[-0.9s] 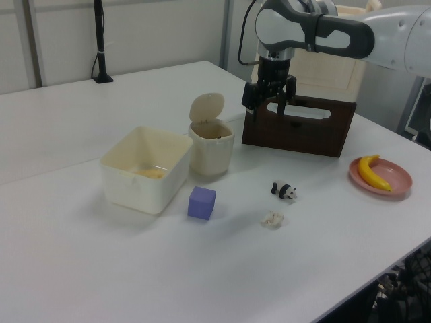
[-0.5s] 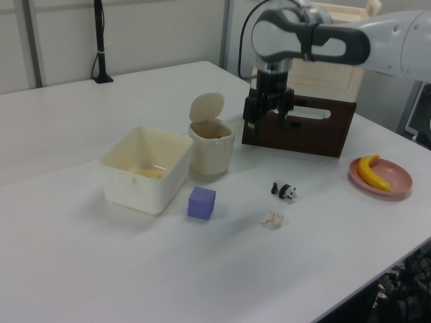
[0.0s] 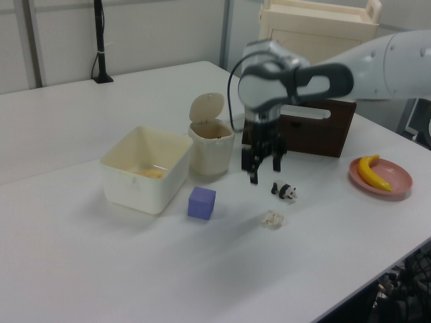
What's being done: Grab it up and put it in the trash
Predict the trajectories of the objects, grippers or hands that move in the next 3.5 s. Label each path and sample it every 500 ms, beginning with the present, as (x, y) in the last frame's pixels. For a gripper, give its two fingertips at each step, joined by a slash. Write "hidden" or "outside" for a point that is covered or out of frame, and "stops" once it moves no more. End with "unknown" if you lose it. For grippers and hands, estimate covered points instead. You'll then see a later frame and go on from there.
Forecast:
crumpled white paper: (273, 219) (273, 219) (273, 219) (268, 199) (242, 140) (230, 121) hidden hidden
gripper: (276, 170)/(255, 182) (277, 203)/(261, 219) (278, 214)/(269, 226) (263, 196)/(262, 197) (240, 127)/(239, 128) (228, 111)/(226, 113) (236, 105)/(214, 111) (267, 122)/(241, 131)

